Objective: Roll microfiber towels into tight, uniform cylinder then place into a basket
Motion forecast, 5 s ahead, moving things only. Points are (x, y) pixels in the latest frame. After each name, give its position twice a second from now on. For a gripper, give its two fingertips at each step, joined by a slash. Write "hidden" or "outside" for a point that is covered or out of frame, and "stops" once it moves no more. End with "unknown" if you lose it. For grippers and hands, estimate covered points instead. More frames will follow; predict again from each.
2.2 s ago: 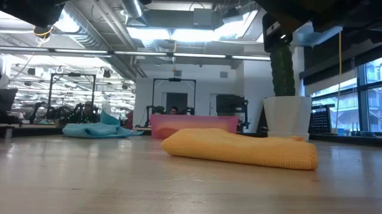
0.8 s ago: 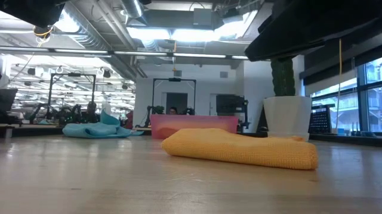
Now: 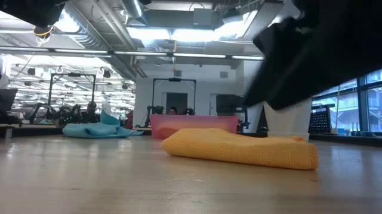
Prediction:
orange microfiber towel: (240, 149) (240, 149) (240, 148) (240, 148) (239, 147) (240, 146) (242, 145) (246, 143) (255, 136) (260, 133) (260, 132)
robot's left gripper: outside outside outside outside outside outside outside outside outside outside (195, 76)/(187, 85)
robot's right gripper: (275, 105)/(247, 104) (317, 140)/(284, 129) (307, 179)/(281, 158) (299, 173)/(279, 150) (296, 170)/(277, 148) (294, 163)/(287, 154) (294, 160)/(291, 157) (292, 156)/(291, 155) (292, 132)/(291, 132) (301, 137)/(301, 138) (298, 131)/(297, 132)

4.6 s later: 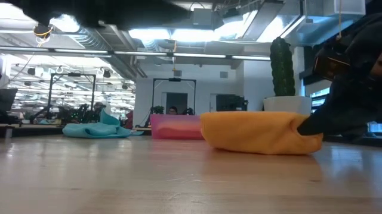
orange microfiber towel: (261, 133) (259, 131) (260, 132) (260, 132) (261, 130) (263, 128) (266, 128) (269, 136) (270, 132) (266, 134) (263, 135)
robot's left gripper: (190, 12)/(188, 12) (198, 83)/(187, 97) (205, 101)/(198, 123) (216, 105)/(213, 131) (218, 114)/(214, 134) (218, 128)/(217, 130) (209, 131)/(209, 131) (221, 117)/(221, 117) (225, 108)/(225, 108) (220, 113)/(220, 113) (218, 114)/(218, 114)
robot's right gripper: (300, 134)/(300, 135) (298, 131)/(297, 132) (298, 132)/(298, 133) (299, 132)/(298, 133) (299, 132)/(298, 133) (299, 131)/(298, 132) (298, 91)/(290, 100) (303, 51)/(282, 66) (303, 129)/(298, 126) (322, 154)/(317, 144) (332, 140)/(323, 128)

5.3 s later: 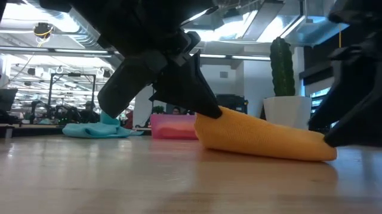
orange microfiber towel: (260, 136) (260, 136) (264, 135) (272, 131) (276, 129) (264, 134) (253, 139) (255, 139) (253, 138) (247, 137) (247, 139)
robot's left gripper: (218, 113)/(218, 113) (219, 115)/(219, 115) (219, 115)/(219, 115) (215, 126)/(215, 126) (209, 101)/(209, 101) (188, 86)/(188, 86) (181, 124)/(181, 124) (176, 133)/(173, 133) (193, 60)/(189, 57) (204, 112)/(199, 116) (198, 137)/(193, 142)
robot's right gripper: (326, 144)/(311, 127) (304, 156)/(290, 133) (314, 159)/(304, 146) (328, 156)/(328, 155) (341, 127)/(340, 127) (351, 132)/(350, 133) (323, 150)/(322, 150) (324, 162)/(323, 163) (316, 156)/(312, 161) (306, 154)/(303, 157) (302, 130)/(289, 136)

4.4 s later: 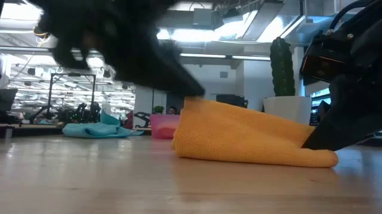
orange microfiber towel: (247, 137) (247, 138) (247, 140) (247, 142) (246, 142) (245, 143) (243, 144) (240, 143) (222, 137) (204, 136) (197, 141)
robot's left gripper: (203, 92)/(197, 93) (200, 135)/(196, 139) (198, 126)/(193, 130) (185, 99)/(172, 109) (195, 111)/(175, 139) (195, 128)/(177, 156) (196, 137)/(181, 158) (172, 155)/(172, 155) (137, 141)/(137, 141) (106, 140)/(106, 140) (122, 150)/(122, 150)
robot's right gripper: (306, 154)/(303, 157) (303, 140)/(293, 146) (283, 86)/(273, 90) (295, 96)/(274, 97) (289, 128)/(268, 113) (304, 174)/(284, 143) (298, 174)/(283, 148) (293, 157)/(292, 155) (298, 148)/(297, 148) (275, 138)/(275, 139) (253, 148)/(253, 148)

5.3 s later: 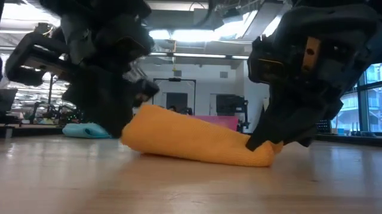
orange microfiber towel: (198, 139) (197, 138) (205, 145) (198, 141) (197, 136) (196, 137) (196, 138) (196, 139) (183, 139) (186, 134) (192, 129)
robot's left gripper: (127, 139)/(119, 139) (154, 71)/(135, 70) (173, 132)/(162, 138) (158, 146)/(147, 152) (157, 147)/(146, 153) (157, 148)/(146, 153) (159, 147)/(148, 152) (165, 120)/(151, 132) (157, 108)/(139, 125) (148, 107)/(127, 127) (153, 103)/(132, 123)
robot's right gripper: (254, 155)/(254, 155) (255, 157)/(255, 158) (254, 157)/(254, 157) (241, 118)/(236, 129) (248, 113)/(232, 103) (230, 131)/(223, 108) (228, 143)/(224, 124) (226, 146)/(226, 144) (205, 149)/(205, 149) (206, 144)/(206, 145) (214, 117)/(214, 119)

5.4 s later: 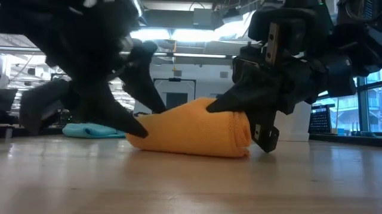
orange microfiber towel: (193, 130) (197, 137) (198, 137) (199, 135) (199, 134) (197, 138) (196, 140) (195, 139) (194, 138) (190, 116) (188, 92)
robot's left gripper: (165, 114)/(147, 135) (169, 140)/(151, 159) (167, 143)/(148, 162) (166, 144)/(147, 163) (166, 145)/(147, 163) (166, 145)/(147, 163) (166, 145)/(147, 163) (166, 141)/(150, 160) (162, 150)/(156, 159) (167, 109)/(167, 109) (175, 88)/(174, 88)
robot's right gripper: (214, 126)/(214, 128) (219, 135)/(219, 139) (221, 111)/(219, 118) (213, 60)/(207, 75) (208, 122)/(203, 111) (220, 141)/(217, 125) (226, 160)/(222, 144) (226, 163)/(224, 146) (227, 158)/(226, 152) (214, 114)/(214, 112) (209, 93)/(209, 92)

